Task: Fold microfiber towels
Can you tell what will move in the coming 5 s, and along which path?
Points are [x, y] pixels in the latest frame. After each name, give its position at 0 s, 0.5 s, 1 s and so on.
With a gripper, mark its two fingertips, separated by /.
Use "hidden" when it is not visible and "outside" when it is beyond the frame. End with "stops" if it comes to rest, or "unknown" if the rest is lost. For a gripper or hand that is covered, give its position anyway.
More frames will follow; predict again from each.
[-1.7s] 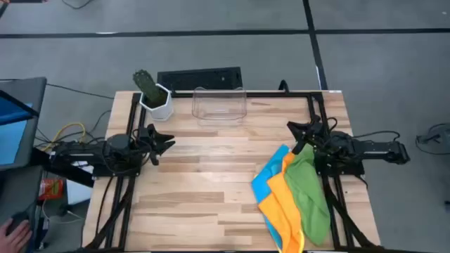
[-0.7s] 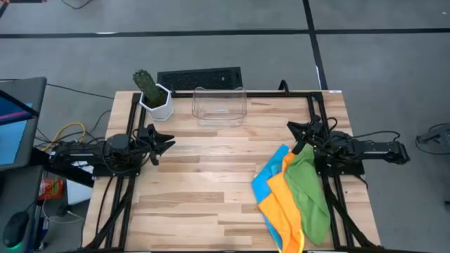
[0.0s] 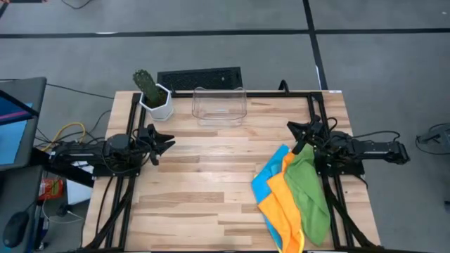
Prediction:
robot's left gripper: [175, 137]/[176, 142] [175, 137]/[175, 141] [173, 132]/[174, 134] [169, 125]/[168, 125] [182, 119]/[181, 120] [236, 124]/[240, 130] [266, 133]/[271, 141] [275, 140]/[280, 148] [277, 135]/[282, 143] [279, 131]/[284, 139] [278, 138]/[284, 145]
robot's right gripper: [287, 124]/[288, 122] [287, 124]/[288, 122] [287, 124]/[288, 122] [287, 124]/[288, 122] [287, 123]/[287, 123] [306, 119]/[305, 117] [307, 115]/[308, 112] [313, 109]/[314, 107] stops

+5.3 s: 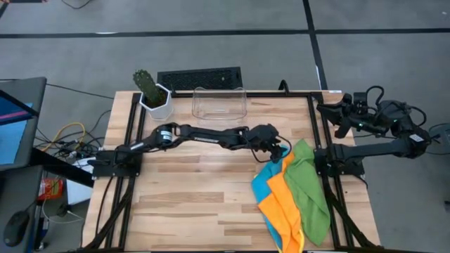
green microfiber towel: [309, 191] [309, 191] [309, 191] [309, 191] [309, 191] [309, 191] [309, 191] [309, 191] [293, 187] [272, 187] [257, 192]
robot's left gripper: [281, 143]/[286, 151] [286, 151]/[291, 159] [289, 151]/[293, 159] [289, 153]/[294, 161] [287, 157]/[292, 165] [292, 166]/[294, 173] [290, 162]/[292, 168] [291, 170]/[291, 170] [284, 154]/[284, 154] [223, 154]/[223, 154] [217, 172]/[217, 172]
robot's right gripper: [315, 108]/[316, 105] [315, 108]/[316, 106] [315, 108]/[316, 106] [315, 109]/[316, 106] [315, 109]/[315, 107] [314, 110]/[315, 108] [314, 110]/[315, 108] [314, 110]/[315, 108] [314, 110]/[315, 108] [298, 115]/[299, 113] [267, 135]/[269, 132]

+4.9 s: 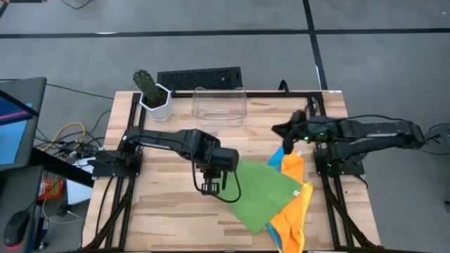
green microfiber towel: [258, 192] [253, 192] [207, 169] [198, 166] [198, 168] [197, 174] [197, 174] [199, 174] [209, 178] [223, 183] [223, 183]
robot's left gripper: [217, 173]/[217, 173] [211, 162]/[211, 162] [178, 136]/[178, 136] [181, 163]/[181, 163] [177, 200]/[177, 200] [168, 207]/[168, 207] [169, 204]/[169, 204] [172, 199]/[172, 199] [183, 188]/[183, 188] [190, 174]/[190, 174] [190, 176]/[190, 176]
robot's right gripper: [269, 131]/[271, 129] [267, 138]/[269, 132] [265, 138]/[267, 131] [256, 140]/[259, 134] [242, 132]/[245, 125] [211, 128]/[213, 120] [193, 147]/[194, 141] [207, 161]/[208, 155] [233, 179]/[235, 174] [232, 163]/[233, 158] [205, 158]/[204, 147]

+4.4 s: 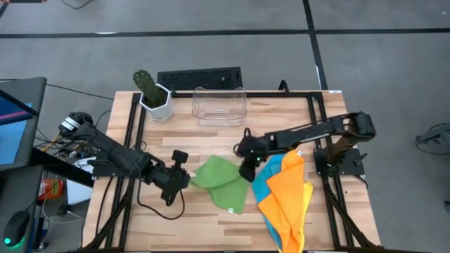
green microfiber towel: [223, 183] [223, 183] [223, 183] [224, 183] [225, 185] [226, 177] [228, 167] [229, 161] [217, 187] [209, 211] [207, 213]
robot's left gripper: [189, 176]/[189, 176] [191, 176]/[191, 176] [190, 176]/[190, 176] [190, 176]/[190, 176] [188, 175]/[188, 175] [188, 174]/[188, 174] [192, 164]/[192, 164] [189, 165]/[189, 165] [185, 188]/[185, 188] [166, 232]/[166, 232] [163, 208]/[163, 208]
robot's right gripper: [237, 170]/[238, 166] [209, 158]/[208, 148] [209, 164]/[206, 155] [213, 165]/[210, 157] [218, 165]/[216, 160] [220, 157]/[220, 157] [226, 131]/[226, 130] [243, 137]/[243, 136] [248, 167]/[248, 165] [235, 204]/[235, 202] [223, 185]/[223, 183]

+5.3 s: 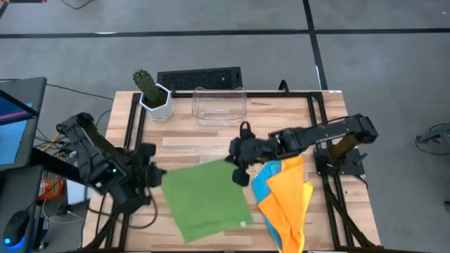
green microfiber towel: [205, 199] [208, 193] [210, 187] stops
robot's left gripper: [167, 169]/[167, 169] [175, 156]/[175, 156] [182, 162]/[182, 162] [185, 170]/[185, 170] [185, 177]/[185, 177] [185, 181]/[185, 181] [188, 186]/[188, 188] [187, 189]/[186, 195] [190, 190]/[190, 195] [190, 195]/[189, 200] [188, 196]/[187, 200]
robot's right gripper: [226, 159]/[226, 158] [229, 142]/[229, 140] [232, 150]/[232, 149] [234, 167]/[234, 166] [234, 177]/[235, 175] [233, 185]/[233, 184] [235, 189]/[235, 186] [235, 193]/[236, 187] [237, 195]/[238, 188] [243, 196]/[244, 190] [245, 196]/[245, 193]

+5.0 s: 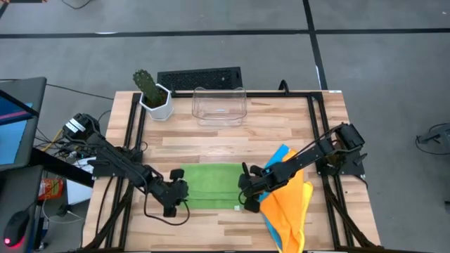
robot's left gripper: [188, 196]/[187, 200] [192, 195]/[191, 196] [193, 189]/[193, 190] [189, 192]/[189, 193] [183, 211]/[183, 212] [193, 201]/[193, 202] [201, 182]/[201, 182] [198, 179]/[198, 179] stops
robot's right gripper: [245, 196]/[245, 193] [242, 204]/[242, 203] [242, 204]/[243, 199] [243, 207]/[244, 200] [241, 202]/[242, 196] [234, 199]/[235, 193] [234, 201]/[235, 195] [233, 206]/[234, 201] [235, 215]/[235, 209] [227, 203]/[228, 198] [231, 214]/[232, 209]

